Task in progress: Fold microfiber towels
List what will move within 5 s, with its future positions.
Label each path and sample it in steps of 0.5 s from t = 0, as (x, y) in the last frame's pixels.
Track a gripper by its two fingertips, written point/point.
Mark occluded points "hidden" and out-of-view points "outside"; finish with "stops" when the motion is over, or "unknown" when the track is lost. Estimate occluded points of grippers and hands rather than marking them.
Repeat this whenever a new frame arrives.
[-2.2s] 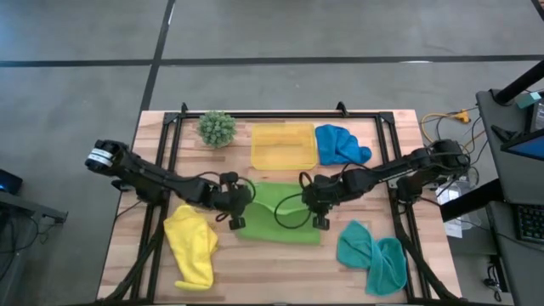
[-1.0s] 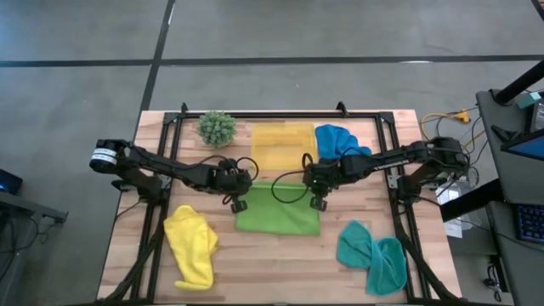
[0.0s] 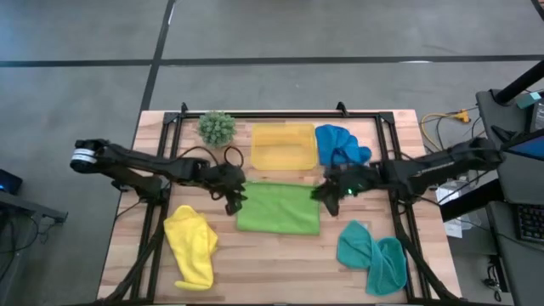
green microfiber towel: (278, 208) (278, 208) (278, 208) (280, 208) (280, 211) (284, 218) (288, 226) (289, 229) (288, 228) (275, 218) (275, 219)
robot's left gripper: (246, 192)/(248, 199) (251, 212)/(253, 218) (248, 226)/(249, 230) (253, 223)/(254, 227) (262, 195)/(264, 199) (252, 210)/(252, 212) (265, 229)/(266, 231) (307, 205)/(308, 207) (304, 204)/(305, 206) (276, 190)/(277, 192) (263, 238)/(263, 240)
robot's right gripper: (310, 199)/(311, 195) (305, 218)/(306, 216) (308, 227)/(308, 226) (308, 224)/(309, 223) (317, 221)/(318, 219) (318, 223)/(318, 221) (320, 224)/(321, 222) (326, 232)/(326, 230) (329, 231)/(329, 229) (329, 227)/(329, 225) (329, 225)/(329, 224)

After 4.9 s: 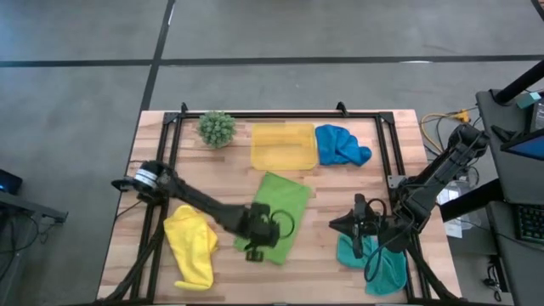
green microfiber towel: (274, 218) (282, 224) stops
robot's left gripper: (266, 235)/(266, 238) (290, 249)/(290, 251) (265, 252)/(265, 254) (254, 258)/(250, 263) (257, 253)/(251, 260) (260, 255)/(253, 262) (254, 259)/(254, 259) stops
robot's right gripper: (329, 225)/(329, 223) (329, 228)/(330, 227) (324, 252)/(324, 250) (312, 253)/(312, 252) (312, 254)/(312, 252) (313, 253)/(312, 252) (313, 253)/(313, 251) (310, 247)/(310, 245) (314, 265)/(313, 263) (305, 278)/(304, 276) (307, 280)/(306, 277)

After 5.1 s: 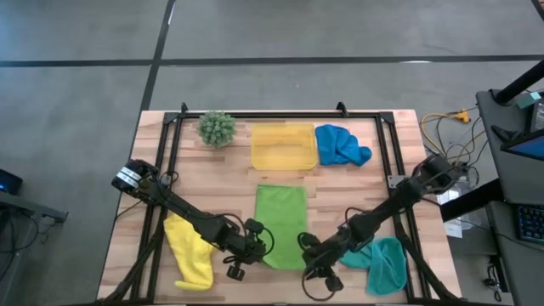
robot's left gripper: (258, 258)/(258, 258) (259, 258)/(259, 258) (259, 259)/(259, 259) (260, 258)/(260, 258) (260, 259)/(260, 259) (260, 258)/(260, 258) (260, 259)/(260, 259) (254, 265)/(254, 265) (255, 255)/(255, 255) (258, 238)/(258, 238) (262, 225)/(262, 225)
robot's right gripper: (305, 279)/(304, 277) (293, 268)/(292, 262) (306, 273)/(298, 256) (306, 271)/(299, 258) (306, 270)/(299, 258) (304, 267)/(303, 263) (303, 266)/(303, 265) (309, 279)/(309, 279) (311, 262)/(311, 262) (309, 243)/(309, 243) (307, 228)/(307, 228)

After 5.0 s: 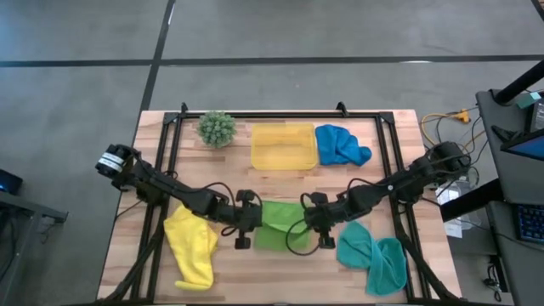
robot's left gripper: (262, 224)/(262, 224) (264, 213)/(264, 213) (258, 208)/(258, 209) (258, 194)/(260, 202) (234, 172)/(237, 178) (215, 168)/(216, 172) (213, 169)/(214, 173) (215, 171)/(216, 175) (216, 173)/(218, 178) stops
robot's right gripper: (308, 227)/(308, 227) (307, 215)/(307, 215) (308, 208)/(308, 206) (304, 210)/(304, 203) (304, 227)/(303, 221) (300, 246)/(297, 233) (304, 244)/(301, 232) (303, 235)/(302, 224) (304, 232)/(304, 227) (300, 230)/(300, 230) (297, 229)/(297, 228)

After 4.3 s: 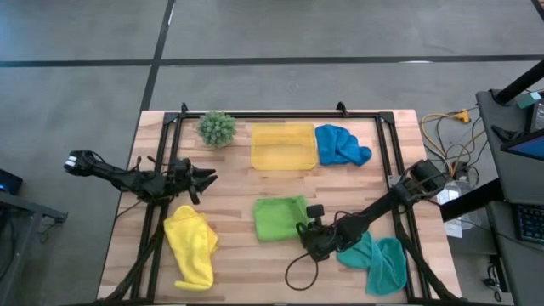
green microfiber towel: (282, 218) (278, 220) (274, 222) (272, 220) (266, 208) (263, 196) (265, 192) (266, 193) (268, 183) (270, 171) (274, 149)
robot's left gripper: (217, 174)/(219, 179) (218, 175)/(220, 180) (218, 176)/(220, 181) (216, 167)/(216, 170) (219, 178)/(217, 183) (251, 190)/(253, 202) (259, 192)/(264, 203) (259, 194)/(264, 204) (252, 198)/(252, 199) (246, 170)/(246, 170) (256, 154)/(256, 154)
robot's right gripper: (304, 230)/(304, 229) (297, 230)/(297, 230) (290, 231)/(290, 231) (281, 219)/(281, 219) (273, 201)/(273, 201) (272, 184)/(272, 184) (272, 181)/(272, 181) (272, 181)/(272, 181) (276, 179)/(276, 179) (286, 168)/(286, 168) (297, 150)/(297, 149)

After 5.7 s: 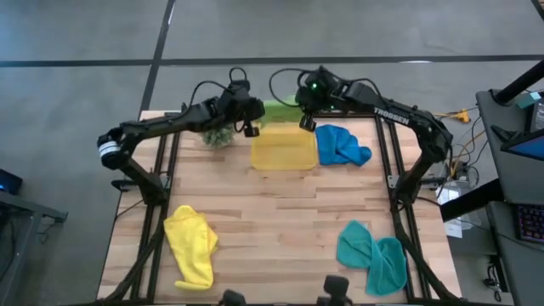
green microfiber towel: (281, 111) (282, 122) (280, 129) (281, 140) (281, 148) stops
robot's left gripper: (261, 103)/(261, 103) (263, 119)/(263, 119) (259, 137)/(259, 137) (260, 147)/(260, 147) (261, 151)/(261, 151) (257, 154)/(257, 159) (251, 142)/(253, 148) (226, 143)/(229, 148) (214, 148)/(218, 151) (219, 151)/(222, 154) (226, 148)/(229, 151)
robot's right gripper: (301, 106)/(301, 106) (303, 123)/(303, 122) (301, 139)/(301, 139) (301, 146)/(301, 146) (301, 154)/(301, 154) (305, 162)/(306, 157) (297, 153)/(298, 146) (283, 150)/(283, 150) (281, 149)/(281, 149) (284, 142)/(284, 142) (292, 148)/(292, 148)

